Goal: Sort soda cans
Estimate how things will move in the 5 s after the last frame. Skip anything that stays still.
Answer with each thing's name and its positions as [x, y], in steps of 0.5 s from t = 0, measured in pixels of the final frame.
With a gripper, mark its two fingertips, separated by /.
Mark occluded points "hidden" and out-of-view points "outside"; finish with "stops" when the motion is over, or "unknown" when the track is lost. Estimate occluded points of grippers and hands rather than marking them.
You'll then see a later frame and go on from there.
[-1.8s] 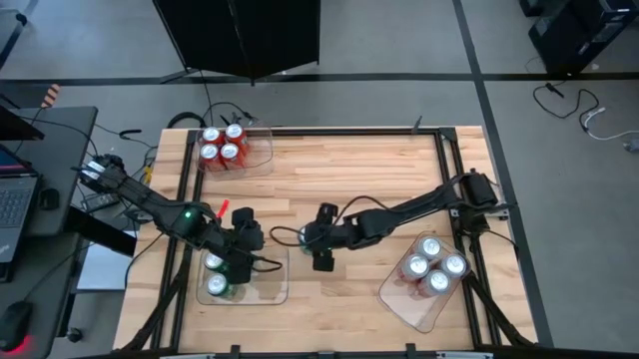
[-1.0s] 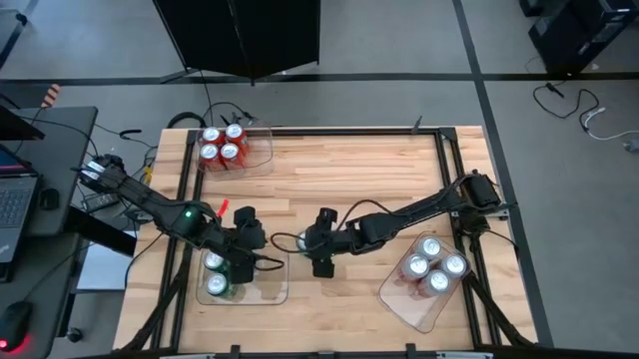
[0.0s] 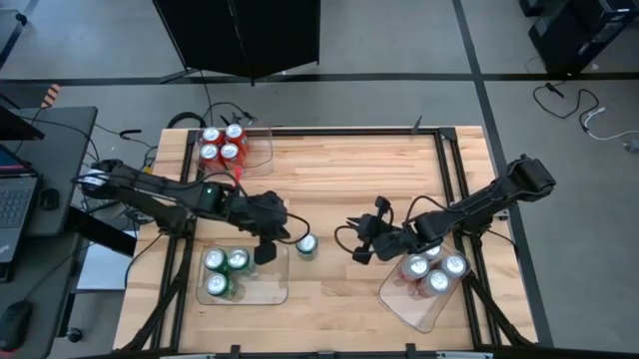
robot's left gripper: [290, 235]/[290, 236] [301, 233]/[302, 251] [305, 228]/[307, 254] [308, 230]/[308, 255] [307, 231]/[303, 251] [285, 234]/[280, 257] [252, 265]/[249, 289] [242, 273]/[241, 295] [238, 277]/[237, 298] [235, 275]/[235, 298] [236, 271]/[237, 296]

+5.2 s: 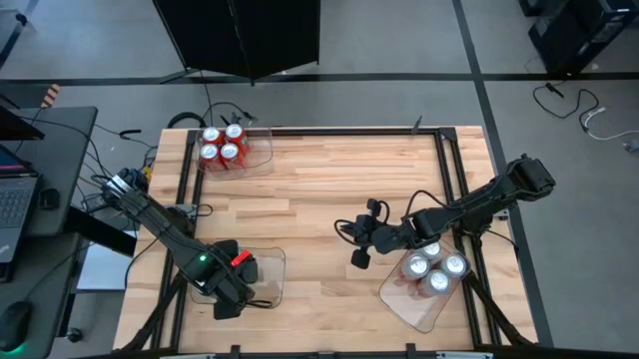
robot's left gripper: [236, 271]/[237, 296] [236, 277]/[237, 300] [234, 279]/[235, 303] [233, 280]/[235, 307] [220, 284]/[221, 311] [221, 287]/[223, 312] [210, 286]/[210, 295] [243, 291]/[243, 292] [248, 286]/[248, 286] [261, 277]/[261, 277] [261, 272]/[264, 278]
robot's right gripper: [341, 230]/[341, 229] [341, 230]/[341, 229] [341, 230]/[341, 229] [341, 231]/[341, 229] [340, 232]/[342, 227] [340, 232]/[342, 227] [338, 234]/[339, 229] [314, 248]/[314, 248] [291, 263]/[290, 258] [305, 254]/[305, 253] [312, 255]/[312, 253]

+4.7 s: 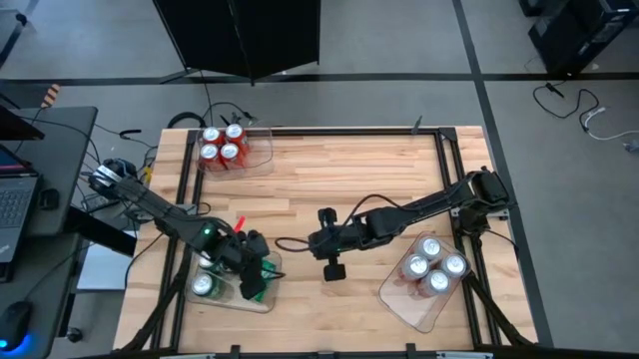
green soda can: [262, 281] [262, 282] [261, 282] [259, 283] [257, 285] [255, 286] [259, 285] [265, 281] [271, 276] [277, 270] [286, 268]
green soda can: [213, 262] [213, 262] [213, 262] [213, 262] [214, 262] [215, 261] [215, 261] [219, 260] [226, 258] [233, 257] [240, 254]
green soda can: [234, 267] [234, 267] [234, 267] [234, 267] [235, 268] [237, 268] hidden hidden hidden [257, 256] [262, 254]
green soda can: [207, 287] [207, 287] [207, 287] [207, 287] [208, 287] [209, 287] [209, 287] [214, 286] [224, 283] [233, 281] [241, 278]
clear plastic bin: [234, 279] [234, 279] [234, 279] [234, 279] [235, 280] [236, 280] [236, 280] [241, 278] [250, 273] [259, 269] [266, 266]
robot's left gripper: [261, 273]/[261, 274] [261, 267]/[267, 277] [262, 262]/[272, 275] [262, 265]/[271, 278] [265, 266]/[270, 279] [266, 265]/[268, 272] [268, 257]/[268, 257] [243, 285]/[243, 285] [230, 291]/[230, 291] [234, 298]/[234, 298] [246, 297]/[246, 297]
robot's right gripper: [311, 251]/[311, 250] [313, 257]/[313, 254] [314, 257]/[313, 254] [315, 258]/[314, 256] [315, 259]/[314, 256] [315, 258]/[315, 256] [311, 258]/[311, 257] [295, 267]/[295, 267] [275, 270]/[275, 270] [293, 251]/[293, 251] [312, 237]/[312, 237]

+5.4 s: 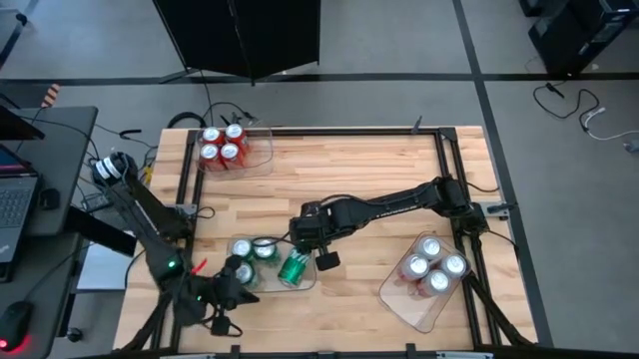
green soda can: [294, 266] [294, 266] [295, 265] [295, 264] [296, 263] [297, 257] [298, 247] [296, 230] stops
green soda can: [268, 252] [268, 252] [268, 252] [268, 251] [269, 251] [270, 249] [270, 244] [267, 232] [267, 230] [267, 230] hidden
green soda can: [247, 275] [247, 275] hidden [247, 275] hidden hidden hidden hidden [257, 261] stops
clear plastic bin: [272, 263] [272, 263] [272, 263] [272, 263] [272, 262] [272, 260] [274, 253] [273, 241] stops
robot's left gripper: [259, 300]/[259, 300] [271, 293]/[271, 293] [276, 284]/[276, 284] [278, 277]/[278, 277] [285, 281]/[282, 285] [293, 268]/[288, 279] [295, 257]/[293, 269] [293, 240]/[292, 247] [291, 222]/[291, 222] [296, 240]/[296, 245] [299, 231]/[300, 246]
robot's right gripper: [311, 241]/[311, 241] [305, 245]/[305, 245] [312, 244]/[312, 244] [333, 235]/[333, 235] [349, 232]/[349, 232] [348, 232]/[348, 232] stops

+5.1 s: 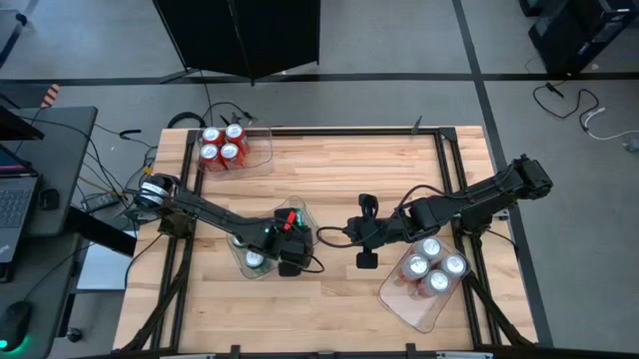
green soda can: [296, 228] hidden hidden hidden [283, 204] [284, 207] [294, 219] [294, 230] stops
green soda can: hidden hidden hidden hidden [256, 212] [257, 214] [262, 221] [266, 226] stops
green soda can: [257, 261] [258, 251] [259, 240] [260, 236] [260, 236] [260, 238] [260, 245] [260, 251] stops
clear plastic bin: [272, 238] [269, 230] [266, 222] [265, 218] [265, 218] [265, 220] [270, 229] [272, 237] stops
robot's left gripper: [299, 231]/[300, 246] [295, 216]/[296, 228] [286, 200]/[287, 206] [275, 183]/[275, 184] [270, 182]/[270, 182] [276, 193]/[276, 193] [294, 218]/[294, 218] [287, 206]/[287, 206] [291, 203]/[291, 203] [291, 207]/[291, 207] [293, 209]/[293, 209]
robot's right gripper: [343, 233]/[343, 233] [343, 233]/[343, 233] [343, 235]/[343, 234] [343, 237]/[343, 236] [325, 228]/[325, 228] [324, 224]/[324, 224] [333, 226]/[333, 226] [337, 226]/[337, 225] [332, 232]/[332, 231] [312, 265]/[312, 265] [307, 244]/[307, 244]

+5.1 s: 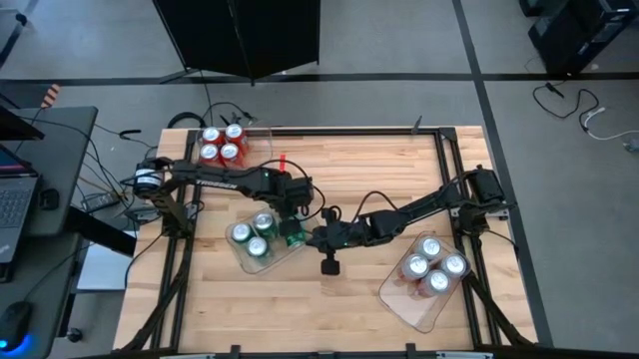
green soda can: [294, 229] [294, 229] [294, 228] [292, 229] [282, 238] [273, 246] [268, 247] stops
green soda can: [244, 236] [244, 236] [244, 236] [243, 237] [239, 237] [236, 238] [233, 239] hidden hidden [226, 239] [226, 239]
green soda can: [266, 225] [265, 226] [265, 226] [265, 226] hidden hidden hidden [250, 227] stops
green soda can: [260, 250] [260, 250] [260, 250] [258, 251] [252, 254] [246, 257] [242, 257] hidden hidden [234, 259] [234, 259]
clear plastic bin: [272, 236] [272, 236] [272, 236] [271, 236] [266, 236] [261, 236] [255, 236] [253, 236] stops
robot's left gripper: [295, 211]/[295, 211] [278, 198]/[278, 198] [284, 208]/[284, 208] [288, 211]/[288, 212] [292, 217]/[292, 217] [293, 238]/[293, 238] [278, 241]/[278, 241] [257, 243]/[257, 243] [285, 230]/[285, 230] [288, 220]/[288, 220] [285, 224]/[285, 224]

